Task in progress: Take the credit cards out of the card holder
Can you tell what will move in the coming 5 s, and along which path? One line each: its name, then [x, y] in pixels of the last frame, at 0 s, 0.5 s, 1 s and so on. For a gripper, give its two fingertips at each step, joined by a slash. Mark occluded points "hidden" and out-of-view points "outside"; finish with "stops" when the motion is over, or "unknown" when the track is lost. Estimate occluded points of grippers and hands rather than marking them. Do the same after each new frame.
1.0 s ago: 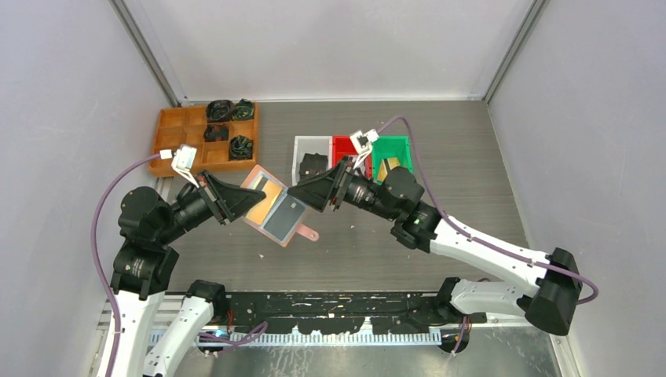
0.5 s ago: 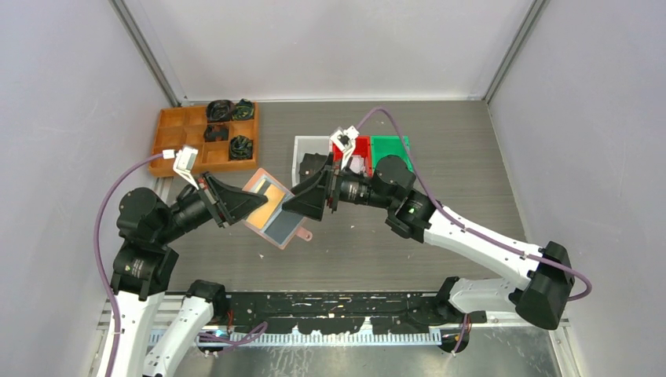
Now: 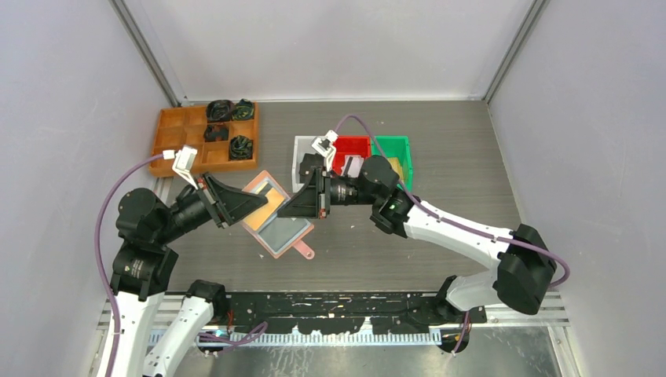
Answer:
pink card holder with cards: [277, 215] [285, 220] [296, 229] [297, 231] [295, 232] [293, 232] [291, 231] [288, 227] [284, 213] [275, 199] [275, 199]
robot's left gripper: [265, 195]/[266, 196] [266, 202]/[267, 204] [273, 218]/[274, 223] [274, 223]/[274, 227] [275, 223]/[275, 226] [275, 223]/[275, 227] [275, 228]/[275, 232] [275, 229]/[275, 231] [275, 211]/[276, 212] [271, 201]/[273, 201] [271, 201]/[273, 202]
robot's right gripper: [278, 213]/[278, 212] [286, 215]/[286, 214] [301, 226]/[302, 225] [302, 227]/[302, 226] [298, 229]/[298, 228] [294, 231]/[295, 229] [293, 229]/[293, 228] [292, 226]/[292, 224] [318, 164]/[322, 159] [284, 207]/[286, 203] [283, 210]/[285, 207]

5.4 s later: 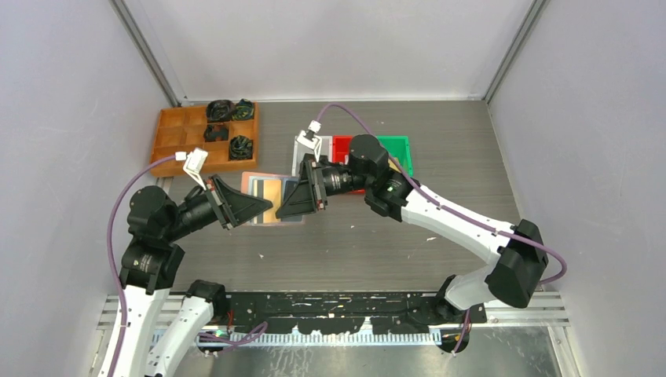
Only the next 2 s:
robot's right gripper: [275, 215]/[277, 213] [274, 208]/[274, 208] [277, 209]/[277, 209] [284, 206]/[284, 206] [288, 203]/[288, 203]

